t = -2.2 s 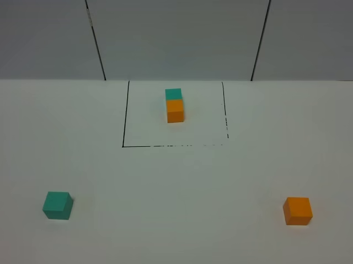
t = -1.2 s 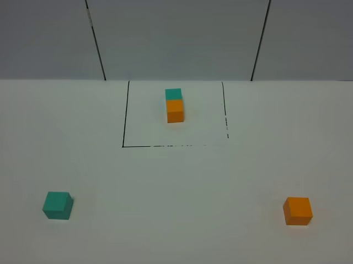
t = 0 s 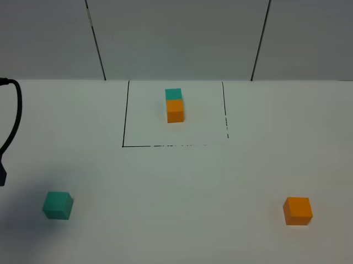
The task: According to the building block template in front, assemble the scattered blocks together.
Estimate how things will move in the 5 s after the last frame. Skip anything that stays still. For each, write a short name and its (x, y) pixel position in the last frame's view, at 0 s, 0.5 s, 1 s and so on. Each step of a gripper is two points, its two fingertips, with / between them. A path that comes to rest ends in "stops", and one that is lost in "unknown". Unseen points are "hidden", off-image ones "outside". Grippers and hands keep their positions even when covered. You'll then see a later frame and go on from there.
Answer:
left gripper: (0, 184)/(2, 185) (0, 176)/(25, 177) (0, 167)/(48, 169) (8, 176)/(62, 177) (19, 190)/(72, 191) (28, 200)/(81, 201) (24, 209)/(76, 210) (20, 208)/(71, 210) (27, 207)/(75, 210) (35, 213)/(78, 216) (41, 219)/(74, 222)

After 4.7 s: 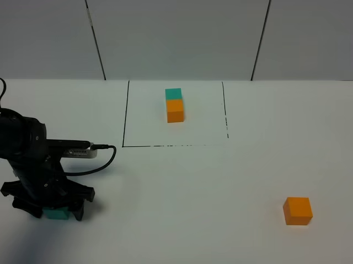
teal cube: (58, 206) (56, 211) (54, 197) (83, 168) (130, 164) (147, 178) (160, 180) (164, 178) stops
left gripper: (39, 217)/(79, 219) (43, 221)/(71, 224) (41, 204)/(62, 212) (77, 168)/(84, 183) (131, 160)/(127, 180) (147, 172)/(141, 193) (158, 175)/(151, 196) (160, 175)/(154, 195) (156, 169)/(152, 189) (142, 155)/(144, 175) (128, 142)/(137, 160)

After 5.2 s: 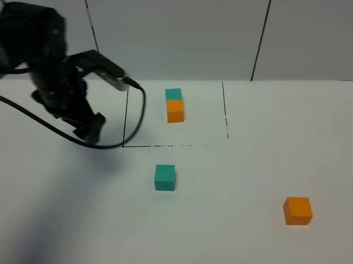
left gripper: (79, 132)/(92, 143) (4, 129)/(26, 137) outside outside outside outside outside outside outside outside outside

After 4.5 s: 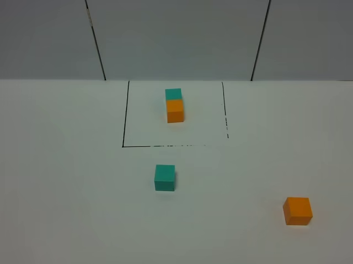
orange cube: (298, 211) (298, 211) (298, 211) (298, 211) (298, 211) (298, 211) (298, 211) (298, 211) (298, 211) (295, 211) (287, 208)
right gripper: outside outside outside outside (275, 222)/(335, 226) (265, 213)/(323, 213) (268, 213)/(324, 213) (267, 216)/(322, 218) (266, 220)/(319, 222) (277, 222)/(310, 223) (276, 220)/(299, 219)

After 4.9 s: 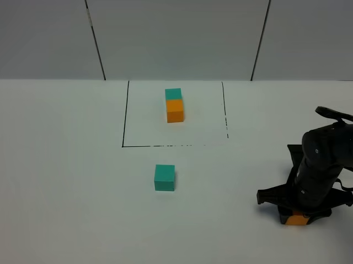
orange cube: (295, 212) (263, 198) (230, 185) (198, 171) (192, 176) (188, 182) (186, 180) stops
right gripper: (283, 223)/(308, 223) (254, 213)/(271, 205) (226, 202)/(234, 187) (197, 192)/(197, 169) (192, 197)/(192, 173) (187, 202)/(188, 177) (186, 201)/(187, 176) (186, 201)/(187, 176) (186, 203)/(186, 175) (190, 194)/(198, 155) (214, 124)/(257, 110)

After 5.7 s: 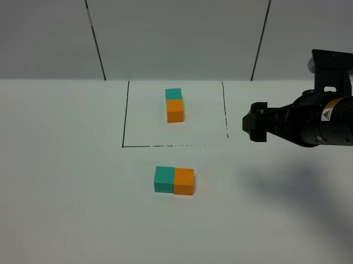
orange cube: (184, 182) (184, 182) (184, 182) (184, 182) (184, 182) (184, 182) (184, 182) (184, 181) (179, 178) (170, 174) (161, 172)
right gripper: (254, 139)/(263, 124) (214, 139)/(235, 114) (165, 176)/(177, 140) (154, 194)/(160, 152) (161, 198)/(166, 156) (167, 203)/(171, 160) (169, 204)/(173, 164) (167, 202)/(171, 171) (161, 192)/(173, 171) (153, 177)/(177, 165) (147, 169)/(174, 169)

